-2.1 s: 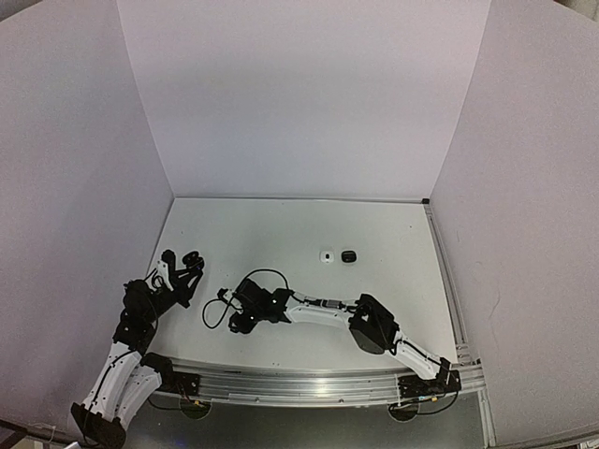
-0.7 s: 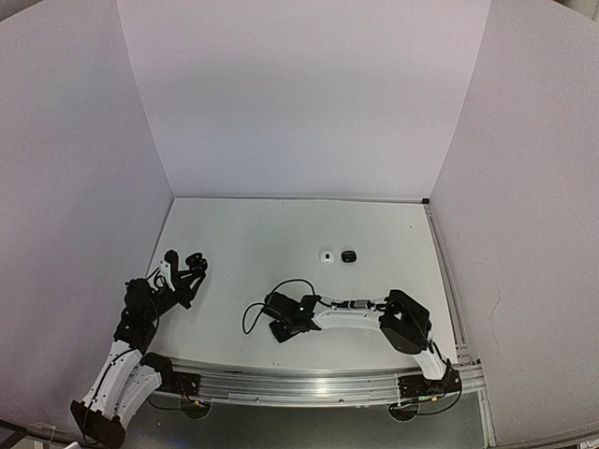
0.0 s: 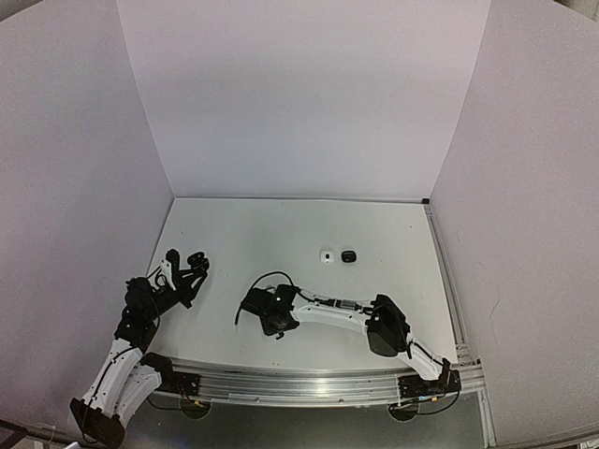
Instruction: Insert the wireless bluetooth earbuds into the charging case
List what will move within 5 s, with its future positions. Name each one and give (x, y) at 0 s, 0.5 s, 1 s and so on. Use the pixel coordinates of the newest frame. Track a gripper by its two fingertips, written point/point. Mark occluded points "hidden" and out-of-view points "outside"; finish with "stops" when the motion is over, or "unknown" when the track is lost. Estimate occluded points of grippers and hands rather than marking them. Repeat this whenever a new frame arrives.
black open charging case: (198, 262) (199, 262) (200, 262) (202, 262) (203, 263) (203, 264) (203, 264) (208, 268) (222, 280) (229, 285) (229, 275)
black earbud: (280, 336) (301, 338) (302, 338) hidden hidden hidden hidden hidden hidden hidden hidden
left gripper: (201, 267)/(208, 272) (201, 267)/(208, 272) (203, 268)/(209, 272) (204, 268)/(210, 273) (206, 269)/(212, 274) (206, 269)/(212, 274) (207, 270)/(212, 275) (212, 274)/(216, 280) (226, 288)/(226, 295) (234, 294)/(232, 300) (230, 283)/(233, 288)
right gripper: (272, 333)/(283, 333) (284, 336)/(298, 333) (293, 338)/(302, 336) (302, 340)/(307, 344) (302, 339)/(308, 341) (301, 336)/(306, 338) (302, 335)/(305, 337) (286, 322)/(289, 324) (244, 287)/(247, 292) (241, 286)/(246, 294) (269, 307)/(272, 314)

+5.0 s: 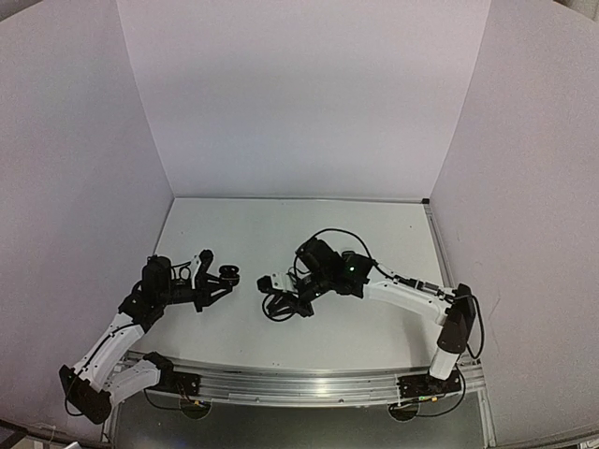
black open charging case: (229, 275) (223, 270) (221, 269) stops
black earbud: hidden hidden (302, 318) (302, 317) (303, 317) (304, 317) (305, 317) (298, 316) (280, 314) (254, 309) hidden
left gripper: (230, 283)/(233, 288) (225, 277)/(228, 283) (223, 276)/(226, 282) stops
right gripper: (269, 307)/(272, 314) (287, 319)/(295, 322) (294, 315)/(305, 315) (295, 310)/(308, 308) (293, 313)/(307, 309) (292, 319)/(306, 316) (295, 319)/(307, 315) (291, 316)/(300, 315) (277, 311)/(281, 313) (262, 308)/(265, 311) (253, 307)/(257, 311)

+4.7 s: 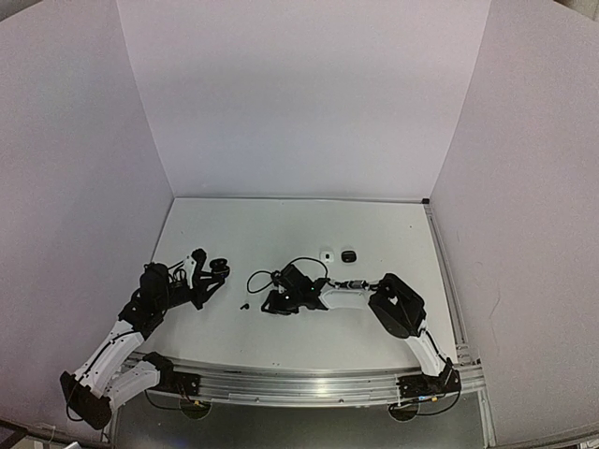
black open charging case: (219, 268) (215, 266) (214, 265) (213, 265) (213, 265) (213, 264) (218, 271) (221, 276) (220, 273) (210, 258) (192, 252)
black earbud: (244, 307) hidden hidden hidden hidden hidden hidden hidden (225, 315) (228, 297) hidden
left gripper: (222, 275)/(226, 281) (218, 273)/(222, 278) (216, 272)/(220, 277) (216, 271)/(220, 277) (216, 271)/(220, 277) (214, 270)/(219, 276) (221, 277)/(223, 284) (224, 283)/(225, 290) (222, 279)/(224, 287) (212, 264)/(216, 270) (195, 257)/(200, 261)
right gripper: (262, 308)/(265, 311) (246, 307)/(250, 311) (242, 309)/(247, 312) (242, 308)/(246, 312) (242, 308)/(245, 310) (247, 295)/(250, 297) (232, 284)/(235, 287) (223, 278)/(225, 282) (224, 275)/(226, 280) (230, 261)/(233, 267) (230, 278)/(235, 283)

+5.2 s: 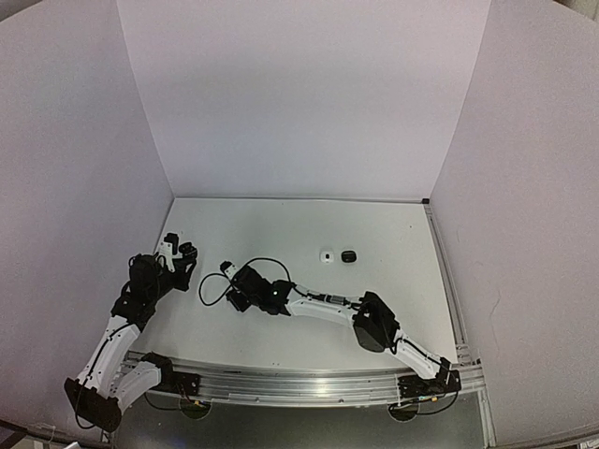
right gripper: (227, 297)/(233, 302) (224, 304)/(230, 309) (226, 306)/(231, 311) (226, 303)/(230, 307) (255, 336)/(259, 340) (271, 357)/(276, 361) (270, 352)/(275, 355) (266, 359)/(274, 365) (268, 360)/(276, 366) (271, 361)/(278, 366) (273, 358)/(280, 363)

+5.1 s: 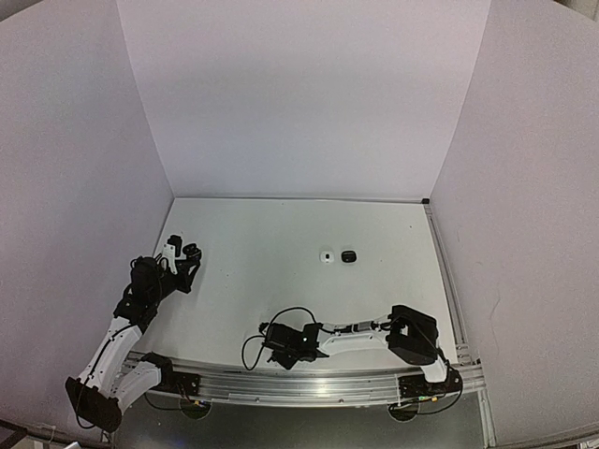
black earbud: (271, 359) (271, 359) hidden hidden hidden hidden hidden (283, 343) (282, 344) (285, 350) (285, 351)
right gripper: (273, 357)/(280, 362) (273, 359)/(278, 363) (269, 359)/(274, 363) (271, 355)/(275, 359) (273, 350)/(278, 354) (278, 345)/(283, 349) (275, 338)/(282, 343) (273, 334)/(283, 332) (276, 342)/(285, 341) (275, 345)/(286, 343) (279, 352)/(287, 350)

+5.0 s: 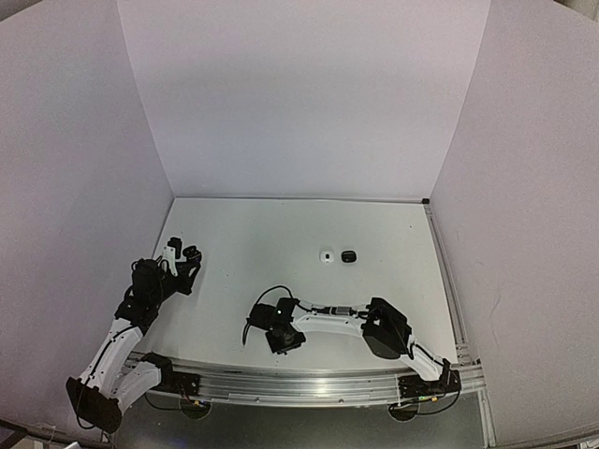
black open charging case: (193, 254) (197, 252) (201, 250) (204, 248) (207, 246) (208, 246) (210, 247) stops
left gripper: (196, 260)/(201, 264) (199, 258)/(205, 262) (204, 255)/(209, 260) (206, 254)/(212, 259) (207, 253)/(213, 258) (208, 253)/(214, 258) (210, 254)/(216, 259) stops
right gripper: (279, 352)/(287, 350) (260, 310)/(266, 311) (241, 266)/(243, 268) (223, 249)/(226, 253) (207, 246)/(210, 250) (203, 245)/(206, 249) (205, 245)/(207, 249) stops

